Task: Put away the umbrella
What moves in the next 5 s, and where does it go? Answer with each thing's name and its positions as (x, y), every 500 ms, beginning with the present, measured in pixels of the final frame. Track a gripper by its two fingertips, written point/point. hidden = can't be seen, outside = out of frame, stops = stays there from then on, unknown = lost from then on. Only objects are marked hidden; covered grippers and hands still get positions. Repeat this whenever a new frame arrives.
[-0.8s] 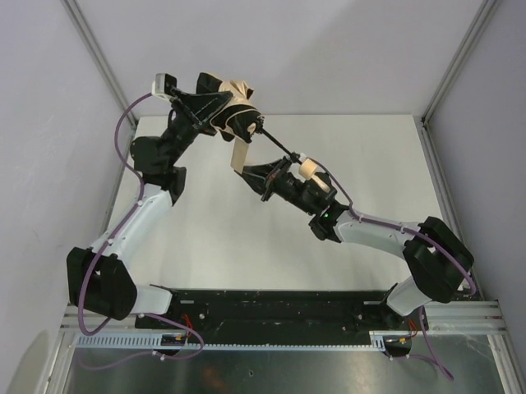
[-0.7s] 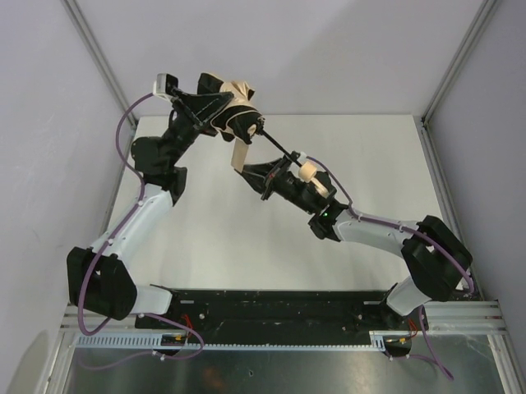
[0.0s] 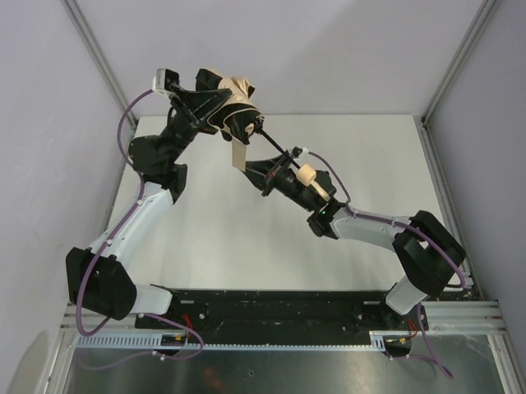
black and beige folding umbrella: (246, 121) (281, 165) (284, 170) (278, 171) (268, 184) (254, 211) (243, 231) stops
robot's left gripper: (243, 94)/(230, 89) (282, 142)/(274, 133) (287, 157)/(284, 147) (277, 158)/(279, 148) (260, 173)/(265, 162) (243, 211)/(250, 201) (232, 228)/(240, 218) (232, 227)/(240, 217) (232, 226)/(239, 216) stops
robot's right gripper: (238, 162)/(238, 162) (254, 119)/(254, 119) (265, 113)/(265, 113) (268, 117)/(268, 117) (254, 147)/(254, 147) (239, 190)/(239, 190) (234, 213)/(234, 213) (226, 226)/(226, 226) (229, 228)/(229, 228) (229, 228)/(229, 228) (225, 236)/(228, 230)

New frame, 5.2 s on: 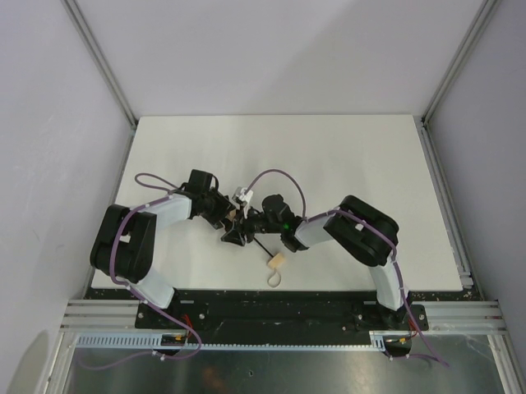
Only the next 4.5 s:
black and beige folding umbrella: (243, 231) (244, 231) (245, 230) (240, 219) (233, 187) (230, 170) (230, 179) (241, 202) (246, 217) (251, 216)
robot's left gripper: (230, 223)/(238, 212) (231, 223)/(238, 212) (233, 222)/(241, 212) (231, 223)/(239, 214) (224, 168)/(234, 162) (223, 151)/(232, 145) (227, 161)/(234, 154) (240, 202)/(248, 195) (237, 213)/(253, 201) (221, 193)/(239, 182)
robot's right gripper: (222, 238)/(225, 230) (222, 230)/(222, 230) (226, 231)/(226, 231) (229, 202)/(234, 194) (284, 216)/(292, 215) (273, 234)/(273, 234) (244, 188)/(244, 188) (287, 224)/(292, 225) (263, 213)/(269, 213) (268, 205)/(277, 204)

